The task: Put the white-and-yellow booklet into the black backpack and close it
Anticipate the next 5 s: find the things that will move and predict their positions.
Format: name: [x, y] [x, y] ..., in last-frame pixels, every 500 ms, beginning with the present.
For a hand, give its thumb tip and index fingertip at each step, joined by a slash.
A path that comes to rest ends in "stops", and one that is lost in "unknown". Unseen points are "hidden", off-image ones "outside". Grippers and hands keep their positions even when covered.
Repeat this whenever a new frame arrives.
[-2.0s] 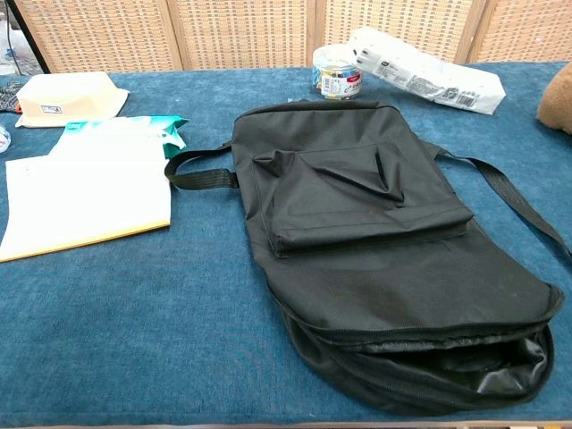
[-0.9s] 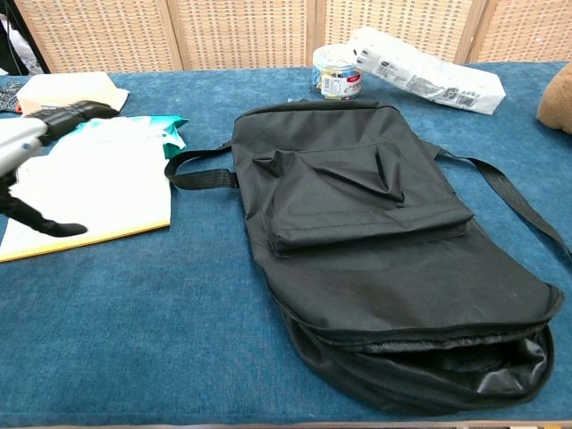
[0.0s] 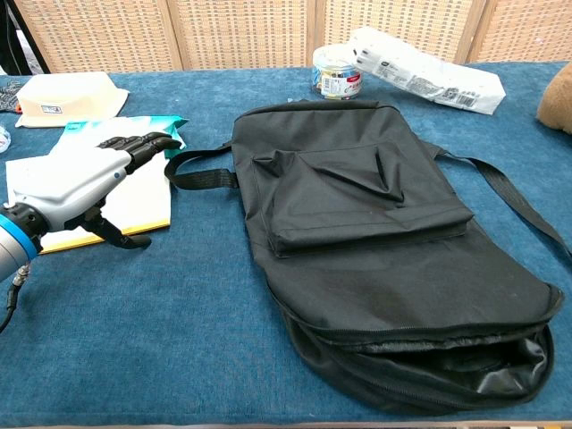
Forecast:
white-and-yellow booklet: [85, 204] [86, 201] [76, 181] [68, 161] [64, 151] [62, 147] [57, 139] [52, 143] [47, 89] [51, 39] [49, 34]
teal wet wipes pack: [120, 140] [120, 139] [114, 131] [109, 119] stops
cream tissue pack: [71, 99] [71, 99] [71, 99] [79, 92] stops
left robot hand: [148, 241]/[180, 145] [153, 232]/[180, 147] [133, 218]/[158, 138] [106, 193]/[130, 118] [86, 187]/[109, 114] [76, 183]/[107, 111] [78, 169]/[100, 137] [70, 150]/[79, 121] [57, 78]/[61, 43] [36, 16]/[42, 0] [20, 7]/[30, 0]

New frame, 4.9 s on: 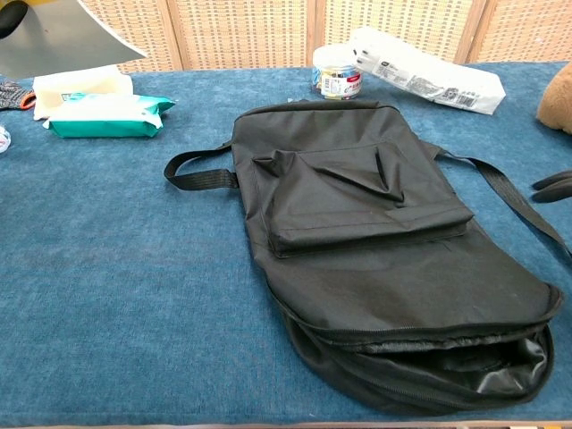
white-and-yellow booklet: [50, 32] [44, 40] [39, 47] [34, 52] [38, 62] [61, 80] [95, 104] [168, 153] [252, 202] [338, 258] [359, 302]
black backpack: [380, 256] [380, 256] [379, 256] [376, 256] [369, 256] [343, 245] [313, 236] stops
left robot hand: [21, 4]/[31, 0] [14, 15]/[23, 0] [10, 21]/[18, 0] outside outside [0, 54]/[14, 38] [31, 80]/[63, 72] [106, 134]/[139, 131] [191, 185]/[223, 183] [288, 244]/[316, 242] [329, 306]/[355, 305]
right robot hand: [570, 308]/[533, 198] [511, 350]/[429, 229] [452, 352]/[357, 253] [385, 280]/[334, 239] [324, 202]/[313, 183] [277, 139]/[277, 121] [266, 118]/[268, 99] [286, 110]/[288, 92] [294, 114]/[296, 96] [299, 123]/[301, 104] [294, 123]/[298, 104]

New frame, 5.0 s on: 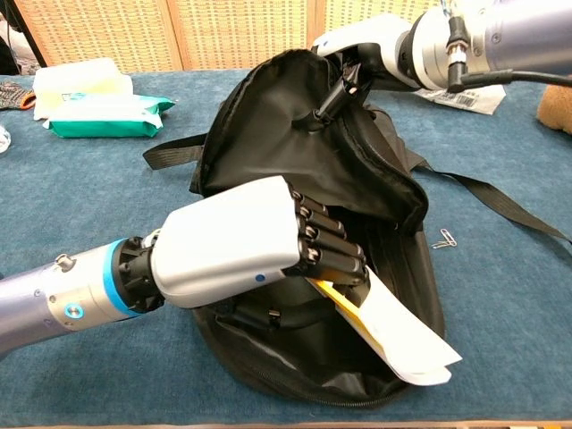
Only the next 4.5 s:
white-and-yellow booklet: [359, 302] [350, 282] [332, 259] [316, 242] [309, 235] [308, 233] [308, 234] [306, 241] [306, 242] hidden
black backpack: [316, 234] [316, 235] [318, 232] [319, 232] [320, 233] [320, 238] [321, 243] [318, 248] stops
left robot hand: [329, 306]/[355, 305] [329, 313]/[349, 315] [317, 292]/[336, 293] [292, 277]/[315, 269] [265, 279]/[315, 248] [188, 247]/[241, 191] [108, 163]/[142, 92] [53, 123]/[54, 45] outside outside
right robot hand: [294, 123]/[298, 104] [298, 125]/[302, 105] [302, 120]/[307, 101] [308, 119]/[312, 100] [313, 119]/[317, 99] [332, 131]/[333, 111] [351, 164]/[342, 136] [367, 224]/[317, 161] [443, 243]/[361, 146] [570, 214]/[497, 122]

